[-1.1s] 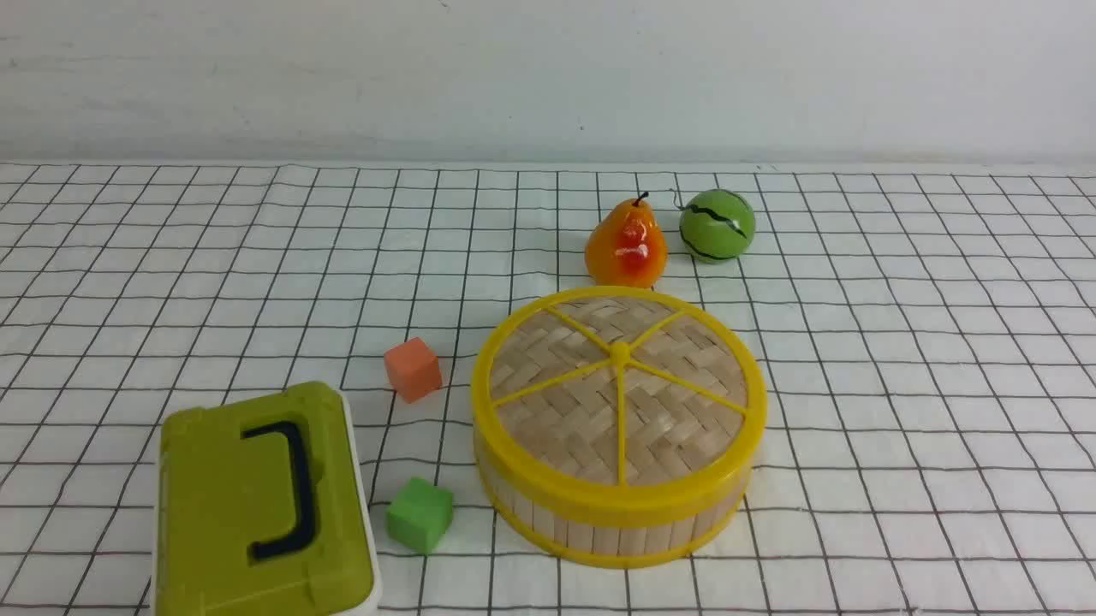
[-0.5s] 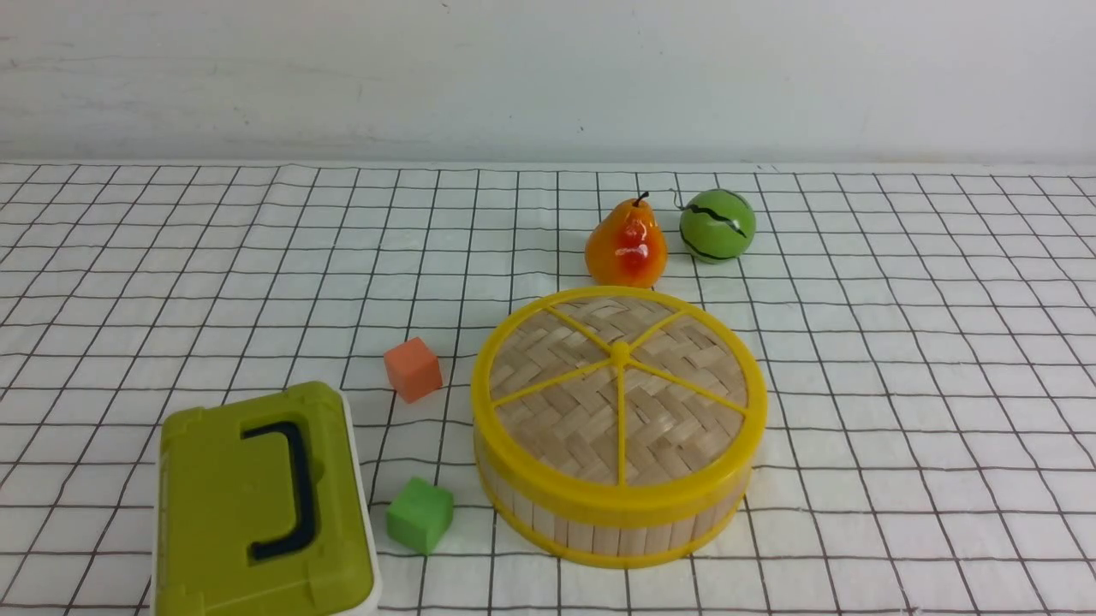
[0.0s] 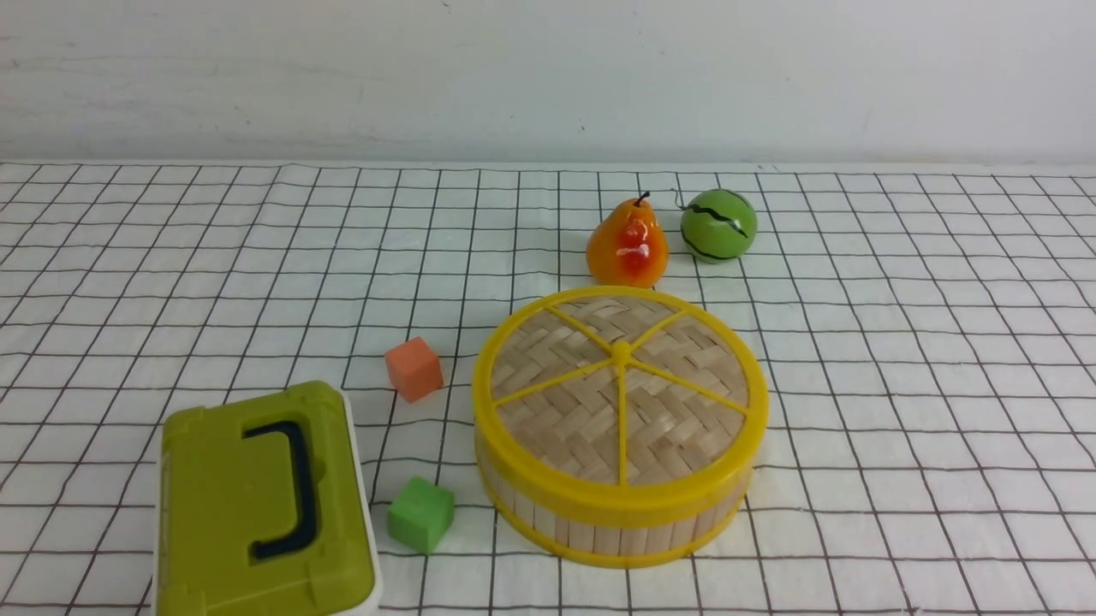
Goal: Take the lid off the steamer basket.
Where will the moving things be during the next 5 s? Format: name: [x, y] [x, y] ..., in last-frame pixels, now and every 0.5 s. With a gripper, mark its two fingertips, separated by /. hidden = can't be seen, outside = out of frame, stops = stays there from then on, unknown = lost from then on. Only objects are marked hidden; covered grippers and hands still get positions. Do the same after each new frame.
yellow-rimmed woven bamboo lid: [620, 402] [620, 402] [620, 402] [620, 402] [620, 402] [620, 402] [620, 402] [620, 402] [620, 402] [620, 402] [719, 410]
robot's right gripper: outside outside outside outside outside outside [1063, 364]/[1064, 363] [765, 311]/[768, 308] [623, 354]/[665, 325] [608, 354]/[636, 337] [666, 265]/[679, 257]

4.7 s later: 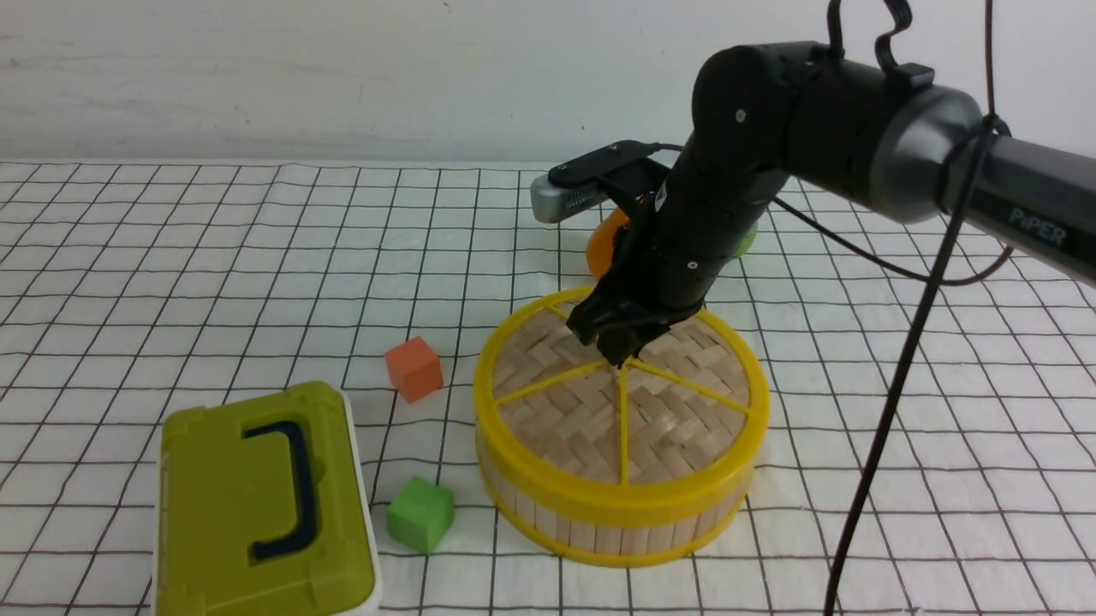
yellow-rimmed woven bamboo lid: [620, 402] [768, 414] [916, 426] [941, 441] [933, 447] stops
robot's right gripper: [613, 350]/[624, 344] [778, 207]/[793, 199] [983, 333]/[999, 329] [930, 401]/[949, 398] [1016, 267]/[1051, 263] outside outside outside outside outside outside

